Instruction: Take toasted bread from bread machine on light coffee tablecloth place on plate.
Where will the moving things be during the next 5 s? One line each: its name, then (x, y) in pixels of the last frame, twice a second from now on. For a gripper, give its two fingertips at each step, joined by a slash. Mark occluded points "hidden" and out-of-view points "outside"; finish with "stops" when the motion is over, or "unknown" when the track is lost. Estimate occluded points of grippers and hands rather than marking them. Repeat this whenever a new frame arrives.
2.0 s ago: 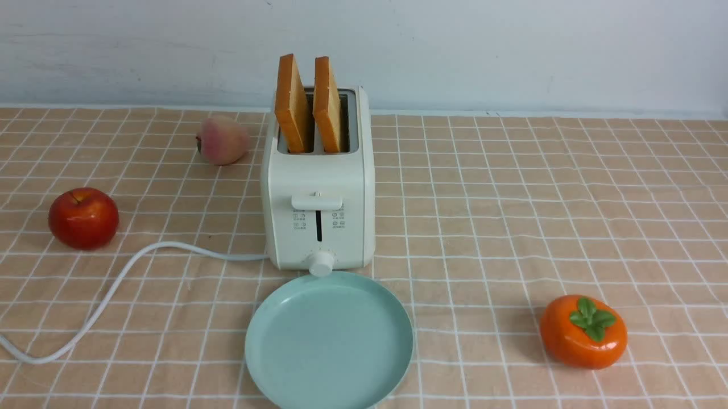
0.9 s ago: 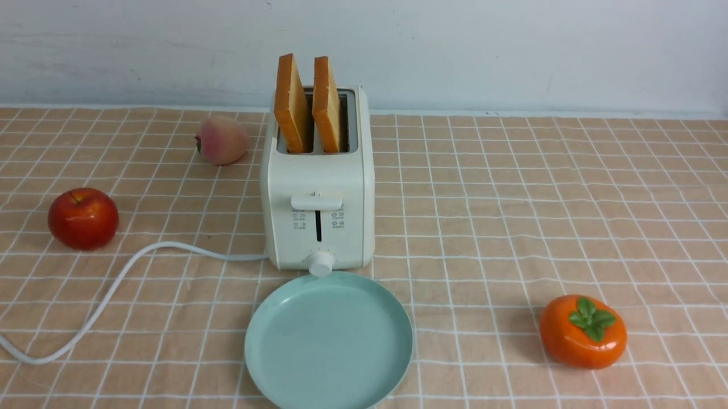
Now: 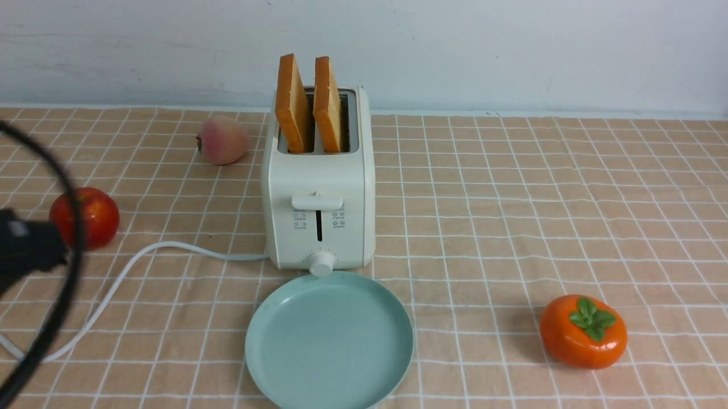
toasted bread slice: (292, 107) (292, 107) (292, 107) (292, 107) (229, 33) (267, 137) (305, 242) (335, 319) (332, 341) stops
toasted bread slice: (328, 107) (328, 107) (328, 107) (328, 107) (328, 107) (328, 107) (328, 107) (328, 107) (328, 107) (328, 107) (347, 76)
robot's left gripper: (42, 234)/(42, 234) (198, 207)/(198, 207) (259, 84)/(270, 82) (275, 124)/(302, 117) outside (277, 274)/(286, 270) (300, 305)/(313, 298) (287, 354)/(310, 345) (172, 377)/(194, 374) outside outside
robot's right gripper: outside outside outside outside (687, 290)/(692, 291) (671, 272)/(676, 273) (669, 287)/(675, 288) (668, 289)/(676, 289) (656, 211)/(665, 213) (424, 104)/(440, 105) (300, 112)/(352, 104)

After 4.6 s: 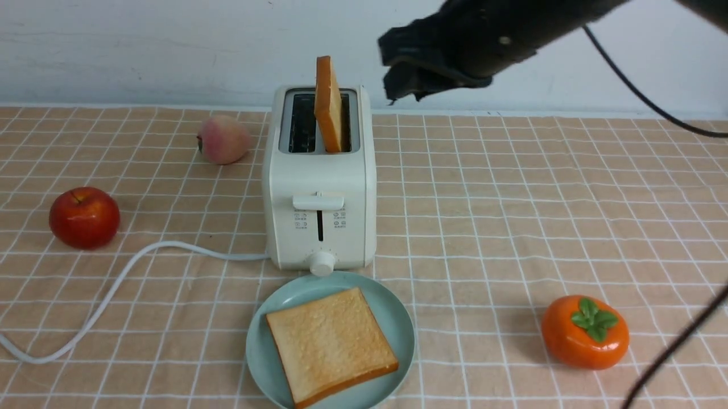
toasted bread slice: (328, 107) (352, 68) (377, 30) (446, 130) (355, 319) (326, 321) (331, 337) (333, 347) stops
robot's right gripper: (393, 90)/(417, 88) (295, 119)/(344, 111) outside outside (352, 295)/(360, 292) (344, 314)/(351, 317) (424, 246)/(453, 252) outside outside outside outside

